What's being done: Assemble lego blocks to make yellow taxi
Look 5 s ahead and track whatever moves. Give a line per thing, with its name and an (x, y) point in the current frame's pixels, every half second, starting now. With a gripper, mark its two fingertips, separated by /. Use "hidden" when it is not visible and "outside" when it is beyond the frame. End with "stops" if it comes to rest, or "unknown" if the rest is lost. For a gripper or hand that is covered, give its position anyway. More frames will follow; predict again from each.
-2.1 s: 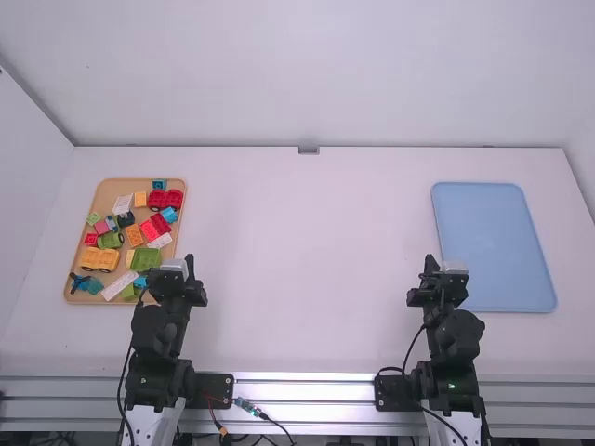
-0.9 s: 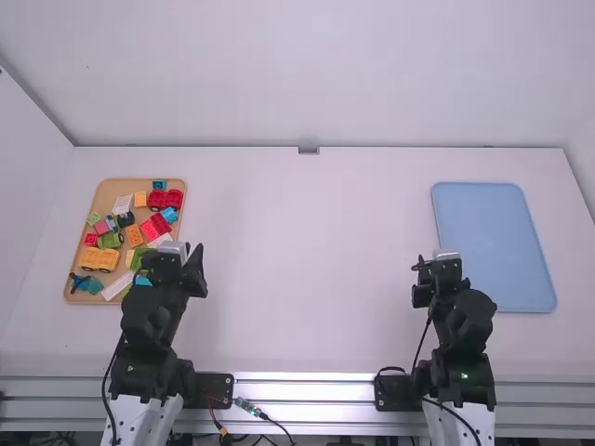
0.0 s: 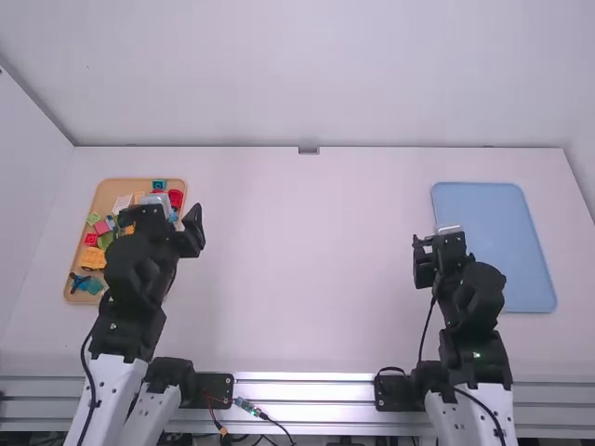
robot's left gripper: (172, 208)/(199, 208) (167, 186)/(207, 185) (173, 197)/(214, 191) (171, 195)/(211, 185) (154, 208)/(190, 189) (107, 233)/(133, 203) (94, 259)/(107, 223) (93, 265)/(109, 230) (93, 269)/(109, 236) (98, 272)/(112, 242) (99, 274)/(114, 243)
robot's right gripper: (416, 236)/(439, 231) (408, 215)/(442, 208) (405, 176)/(455, 166) (398, 169)/(443, 162) (390, 188)/(431, 182) (390, 185)/(431, 178) (390, 181)/(432, 173) stops

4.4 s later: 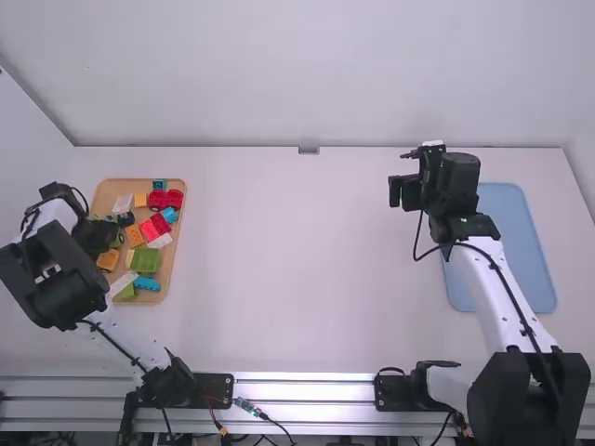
yellow wheeled car base: (99, 259) (100, 259) (100, 259) (100, 259) (100, 259) (100, 259) (103, 252) (108, 238) (215, 195) (296, 255) (298, 273)
robot's left gripper: (97, 271)/(111, 242) (98, 273)/(113, 241) (99, 273)/(112, 246) (98, 273)/(111, 247) (104, 277)/(115, 253) (104, 269)/(113, 252) (105, 273)/(114, 255) (106, 244)/(118, 227) (216, 206)/(236, 213) (287, 250)/(288, 270) (289, 263)/(288, 282)

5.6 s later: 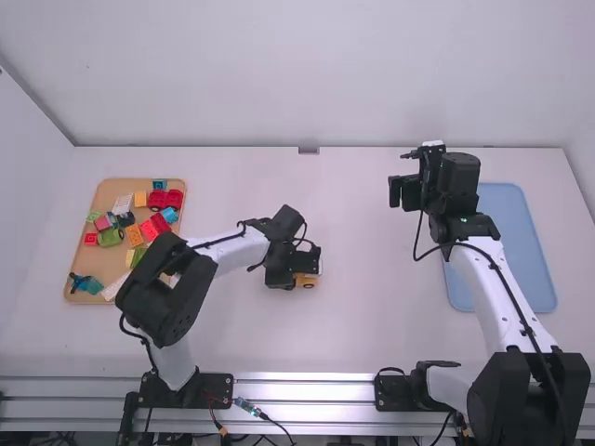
robot's left gripper: (291, 266)/(290, 286) (288, 258)/(287, 293) (279, 234)/(280, 269) (190, 183)/(221, 204) (90, 206)/(129, 194) (92, 200)/(129, 184) (102, 192)/(137, 179) (113, 186)/(146, 177) (121, 192)/(147, 186) (126, 196)/(147, 192) (128, 198)/(147, 194)

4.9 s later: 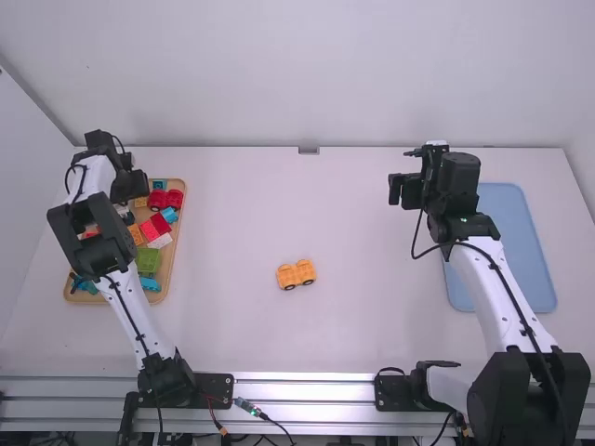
small yellow brick: (140, 199) (140, 199) (140, 199) (139, 200) (139, 201) (139, 200) hidden hidden hidden (204, 194) (284, 218)
robot's left gripper: (127, 197)/(147, 192) (126, 198)/(146, 194) (125, 198)/(144, 194) (123, 188)/(143, 183) (131, 198)/(148, 193) (133, 201)/(149, 196) (136, 204)/(147, 201) (135, 204)/(146, 201) (139, 193)/(144, 192) (182, 187)/(189, 188) (283, 216)/(285, 225)
robot's right gripper: (391, 176)/(432, 172) (391, 176)/(432, 172) (391, 176)/(432, 172) (391, 176)/(432, 172) (391, 176)/(432, 172) (391, 177)/(432, 172) (391, 177)/(432, 172) (390, 177)/(431, 172) (383, 175)/(423, 169) (360, 173)/(394, 158) (318, 206)/(323, 180)

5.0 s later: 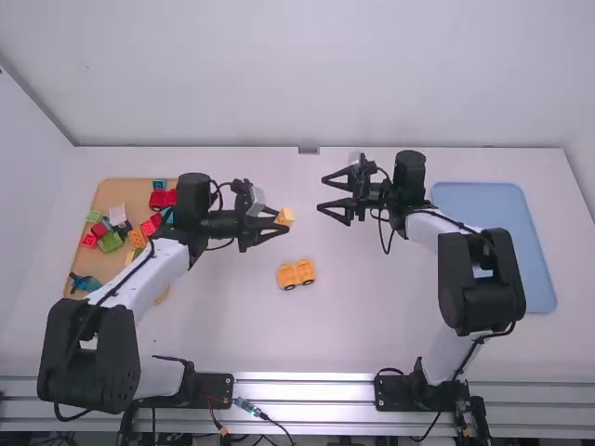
small yellow brick: (284, 218) (295, 218) (292, 217) (295, 212) (297, 211) (298, 212) (298, 214) (305, 209) (317, 199) (330, 190) (343, 225)
robot's left gripper: (283, 216)/(285, 225) (295, 218)/(297, 227) (293, 216)/(296, 224) (296, 209)/(298, 217) (298, 212)/(301, 220) (299, 213)/(301, 221) (298, 206)/(303, 226) (293, 207)/(301, 236) (271, 203)/(283, 225) (269, 195)/(282, 221) (261, 190)/(278, 216)
robot's right gripper: (318, 206)/(323, 180) (303, 223)/(299, 198) (305, 223)/(299, 199) (301, 222)/(296, 200) (300, 220)/(296, 203) (298, 217)/(295, 206) (298, 217)/(295, 208) (301, 214)/(299, 204) (322, 194)/(322, 185) (328, 187)/(330, 181) (325, 218)/(330, 210)

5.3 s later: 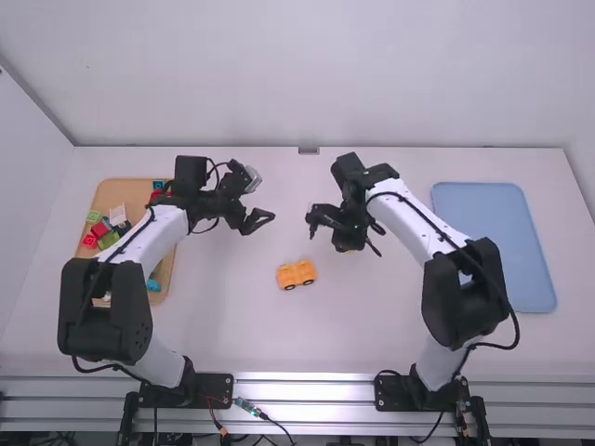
small yellow brick: (351, 246) (356, 269) (353, 271) stops
robot's right gripper: (340, 247)/(342, 237) (350, 271)/(349, 262) (346, 272)/(345, 263) (345, 283)/(342, 254) (349, 269)/(348, 236) (348, 261)/(354, 229) (350, 283)/(347, 249) (349, 284)/(346, 250) (347, 287)/(345, 253) stops

